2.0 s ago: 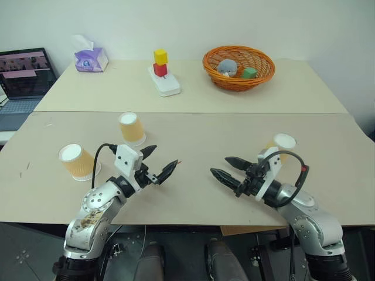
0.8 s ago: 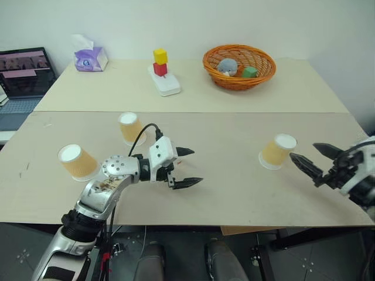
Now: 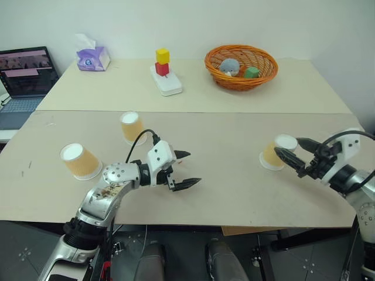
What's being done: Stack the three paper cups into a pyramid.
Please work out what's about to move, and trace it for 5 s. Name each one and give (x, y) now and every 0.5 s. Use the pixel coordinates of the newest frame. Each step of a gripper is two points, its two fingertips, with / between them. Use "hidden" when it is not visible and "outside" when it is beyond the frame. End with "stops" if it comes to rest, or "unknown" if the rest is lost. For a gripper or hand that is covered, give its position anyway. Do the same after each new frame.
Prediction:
tan paper cup: (278, 152) (269, 144) (261, 136) (237, 133) (204, 141) (185, 146) (199, 146) (200, 147) (199, 149) stops
left gripper: (191, 154)/(202, 179) (184, 155)/(195, 179) (176, 156)/(189, 179) (168, 157)/(183, 179) (163, 156)/(179, 177) (160, 156)/(177, 176) (163, 155)/(180, 175) (164, 154)/(181, 175) (165, 154)/(182, 175) (161, 150)/(180, 166) (127, 174)/(150, 180)
right gripper: (295, 139)/(274, 148) (286, 130)/(267, 139) (278, 121)/(260, 130) (251, 115)/(236, 126) (212, 123)/(202, 137) (190, 127)/(183, 143) (204, 127)/(196, 143) (204, 129)/(196, 145) (199, 131)/(193, 149) (221, 124)/(217, 138) (220, 137)/(218, 156)

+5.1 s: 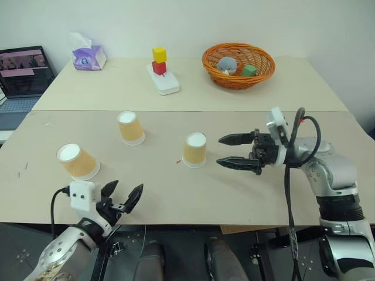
tan paper cup: (79, 162) (79, 162) (79, 162) (79, 162) (84, 159) (88, 158) (102, 124) (127, 90) (145, 129) (158, 136) (167, 143)
left gripper: (118, 180)/(143, 184) (69, 166)/(105, 162) (50, 160)/(82, 153) (58, 152)/(89, 147) (61, 151)/(92, 146) (67, 145)/(94, 140) (82, 109)/(108, 107) (108, 70)/(138, 76) (137, 111)/(155, 121) (150, 118)/(167, 129) (160, 124)/(176, 135)
right gripper: (218, 140)/(216, 161) (209, 143)/(208, 166) (208, 140)/(208, 163) (210, 138)/(209, 160) (211, 137)/(209, 160) (212, 136)/(210, 159) (214, 135)/(211, 157) (216, 136)/(214, 158) (222, 139)/(219, 162) (224, 143)/(221, 166) (226, 143)/(222, 166)

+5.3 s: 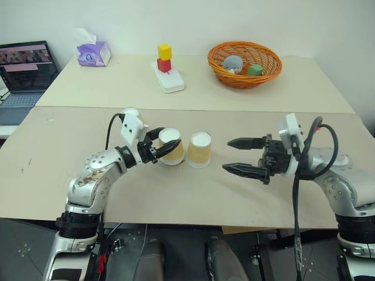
left gripper: (165, 128)/(181, 139) (168, 126)/(185, 141) (148, 67)/(176, 77) (116, 75)/(146, 74) (100, 89)/(130, 86) (99, 95)/(129, 91) (107, 102)/(135, 100) (117, 112)/(142, 109) (119, 115)/(143, 113) (121, 113)/(145, 111) (125, 113)/(143, 110)
right gripper: (227, 143)/(222, 166) (227, 143)/(222, 166) (228, 144)/(223, 166) (226, 146)/(221, 168) (226, 136)/(220, 157) (233, 123)/(223, 143) (233, 125)/(223, 145) (233, 125)/(223, 145) (233, 126)/(223, 147) (233, 126)/(223, 146) (237, 124)/(227, 144)

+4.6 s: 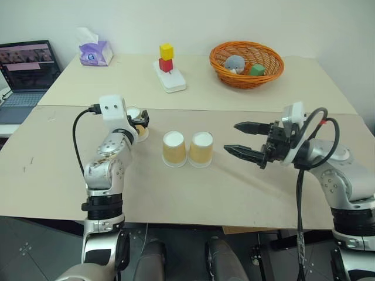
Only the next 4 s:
tan paper cup: (133, 127) (138, 124) (153, 88) (184, 84) (184, 97) (188, 110) (188, 122) stops
left gripper: (121, 112)/(146, 110) (125, 113)/(142, 110) (141, 73)/(160, 72) (174, 61)/(192, 69) (176, 72)/(192, 85) (182, 85)/(196, 98) (182, 98)/(196, 110) (183, 99)/(197, 112) (182, 50)/(199, 54)
right gripper: (233, 126)/(223, 146) (238, 124)/(227, 144) (238, 126)/(228, 146) (239, 130)/(230, 151) (240, 135)/(231, 155) stops

